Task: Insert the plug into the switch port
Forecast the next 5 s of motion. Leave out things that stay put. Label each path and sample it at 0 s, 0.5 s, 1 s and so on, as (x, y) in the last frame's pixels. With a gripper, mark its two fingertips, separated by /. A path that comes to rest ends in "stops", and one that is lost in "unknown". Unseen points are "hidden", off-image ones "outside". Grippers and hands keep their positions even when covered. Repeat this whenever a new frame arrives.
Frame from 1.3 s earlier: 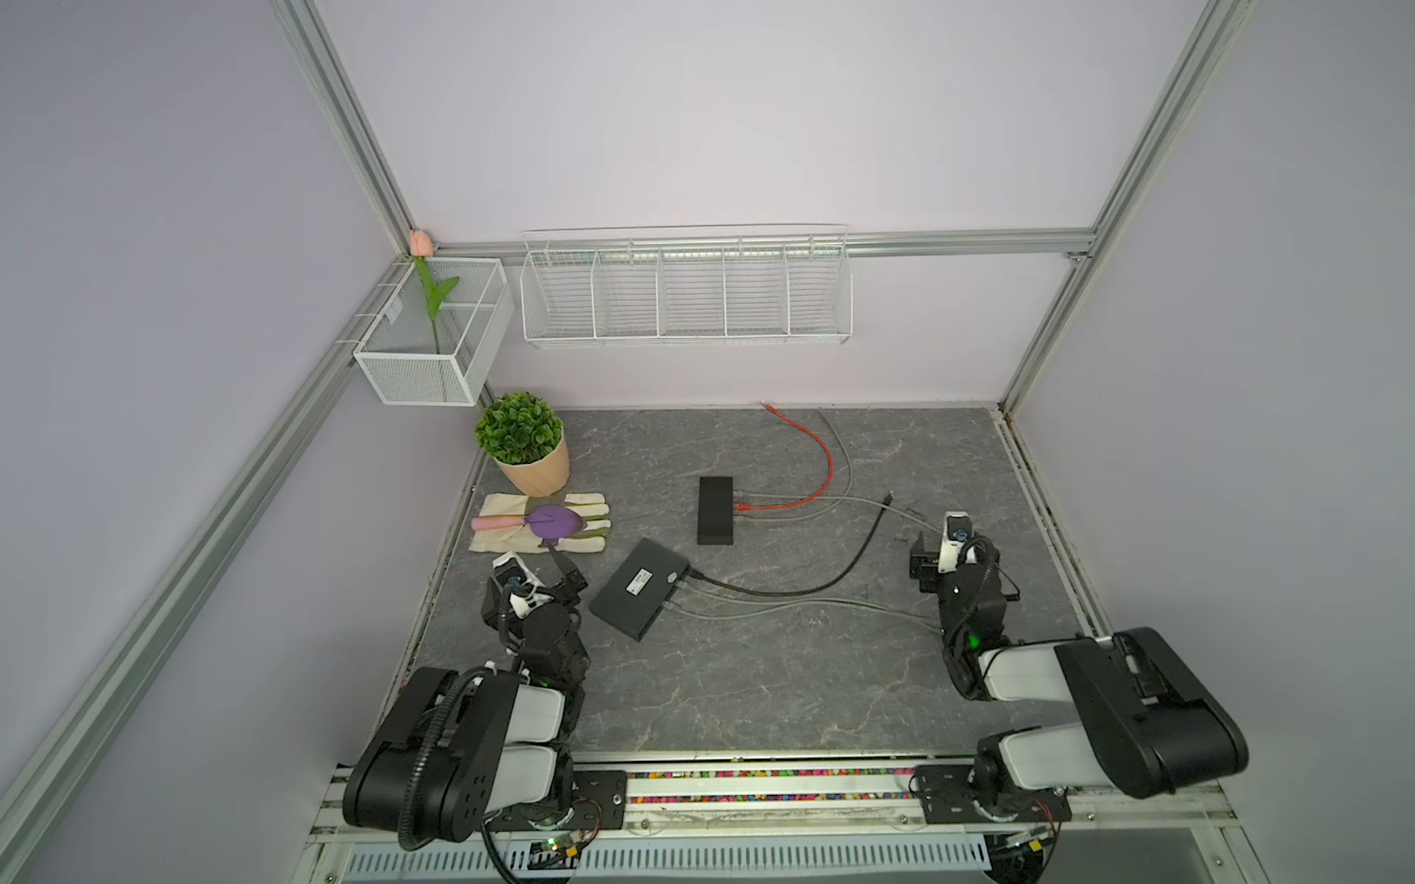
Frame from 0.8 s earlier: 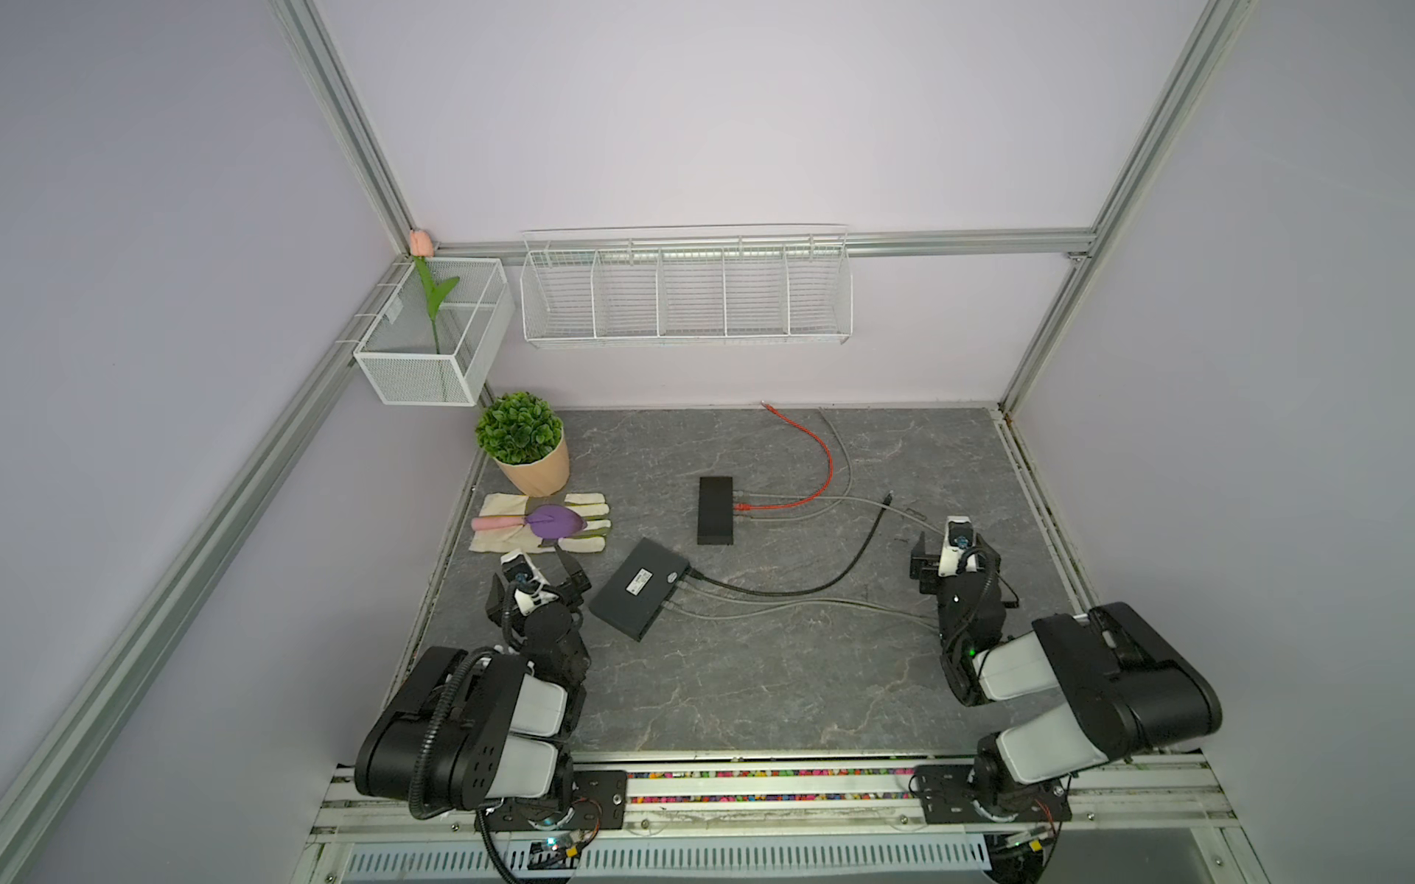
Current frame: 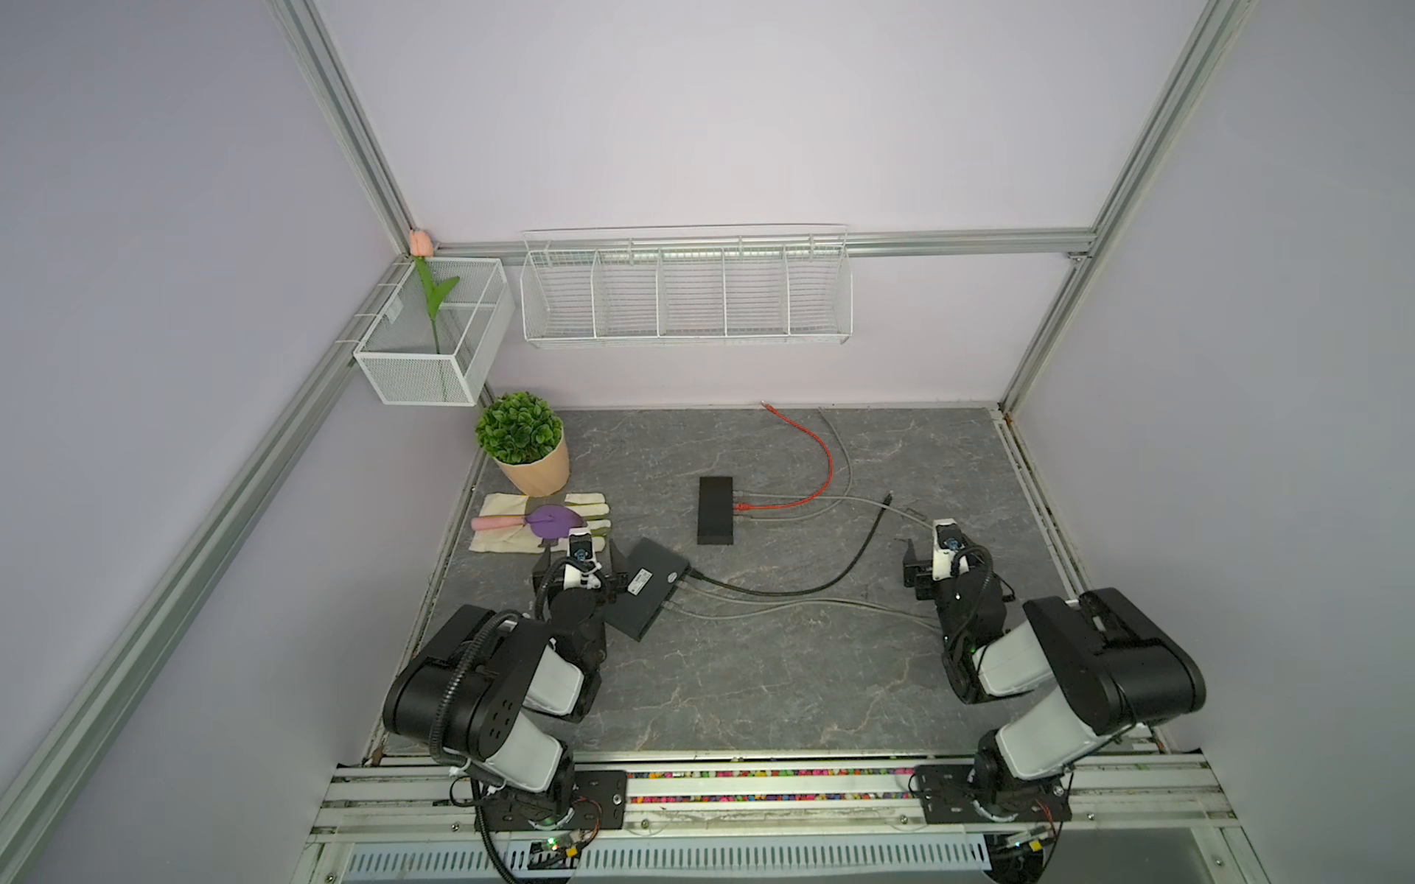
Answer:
left gripper: (544, 550)/(612, 548) (539, 544)/(608, 539) (517, 524)/(586, 508) stops

